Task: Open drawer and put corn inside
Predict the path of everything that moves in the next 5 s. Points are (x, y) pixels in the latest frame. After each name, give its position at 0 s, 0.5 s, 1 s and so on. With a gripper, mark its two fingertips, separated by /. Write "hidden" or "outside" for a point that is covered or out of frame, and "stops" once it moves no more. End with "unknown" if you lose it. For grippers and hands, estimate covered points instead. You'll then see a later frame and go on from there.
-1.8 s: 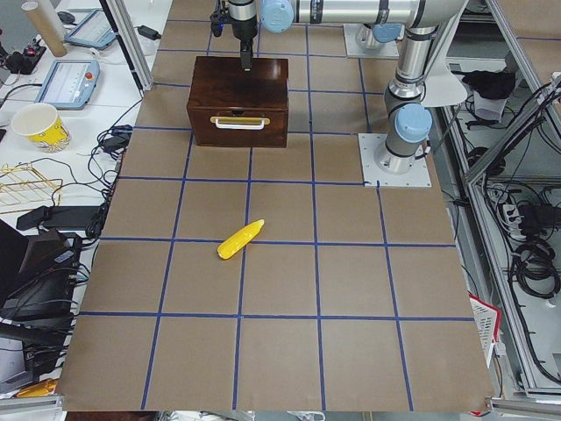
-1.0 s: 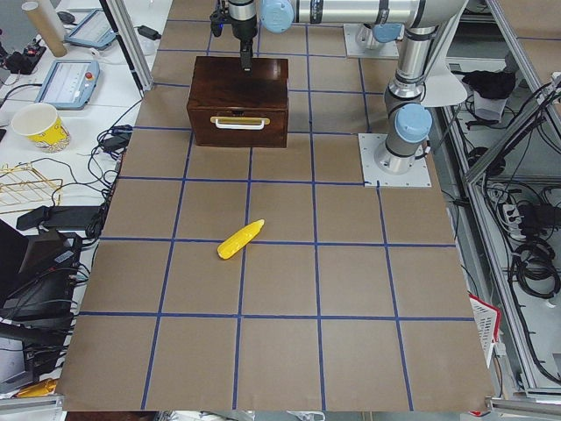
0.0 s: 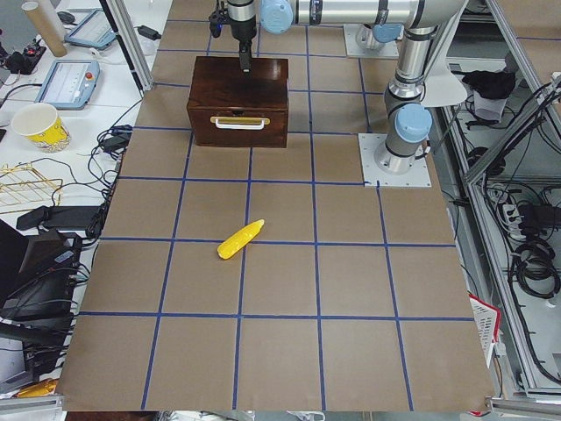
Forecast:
robot's left gripper: (248, 77)/(249, 59) (247, 78)/(248, 61) (244, 86)/(243, 67) (239, 106)/(237, 85) (234, 130)/(235, 106) (231, 147)/(235, 123) stops

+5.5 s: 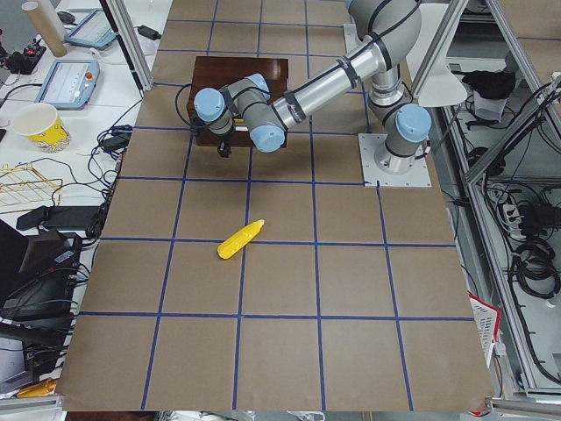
wooden drawer with white handle: (238, 122) (238, 123) (238, 124) (238, 125) (238, 126) (238, 128) (238, 130) (237, 132) (237, 133) (237, 135) (237, 138)
robot's left gripper: (229, 152)/(233, 129) (228, 153)/(232, 130) (228, 156)/(233, 133) (226, 159)/(233, 136) (225, 160)/(232, 138) (223, 162)/(231, 140) (221, 167)/(230, 145) (221, 170)/(230, 148) (220, 170)/(229, 148) (220, 176)/(229, 154) (220, 182)/(230, 160)

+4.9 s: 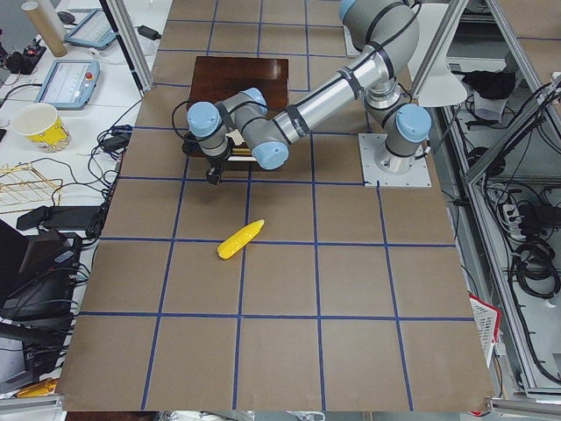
yellow corn cob: (240, 239) (240, 239) (240, 239) (240, 239) (240, 239) (240, 239) (240, 239) (240, 239) (240, 240) (237, 234) (226, 207)
robot's left gripper: (220, 181)/(230, 159) (220, 181)/(230, 159) (220, 174)/(228, 151) (217, 183)/(221, 158) (226, 208)/(222, 183) (236, 226)/(227, 202) (243, 239)/(231, 217) (245, 251)/(233, 229) (244, 253)/(233, 233) (239, 247)/(234, 238) (226, 232)/(222, 222)

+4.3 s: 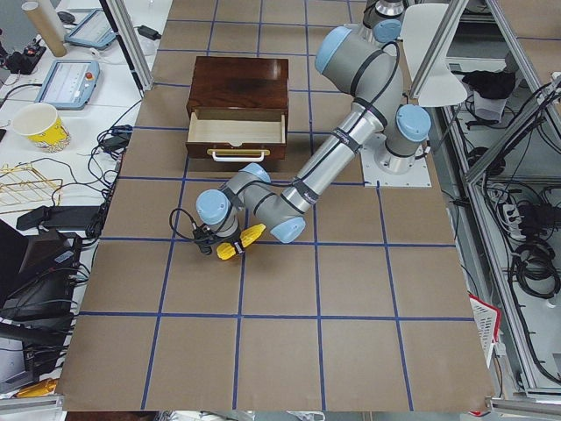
yellow corn cob: (240, 242) (229, 215) (218, 189) (217, 166) (218, 145) (220, 124) (222, 129) (221, 133) (222, 135) (221, 138) (220, 139)
robot's left gripper: (240, 249)/(235, 238) (231, 240)/(227, 230) (217, 203)/(214, 193) (203, 148)/(203, 142) (207, 119)/(208, 113) (216, 126)/(218, 120) (218, 133)/(220, 127) (218, 136)/(221, 128) (215, 136)/(222, 115) (211, 118)/(216, 98) (213, 89)/(216, 71)

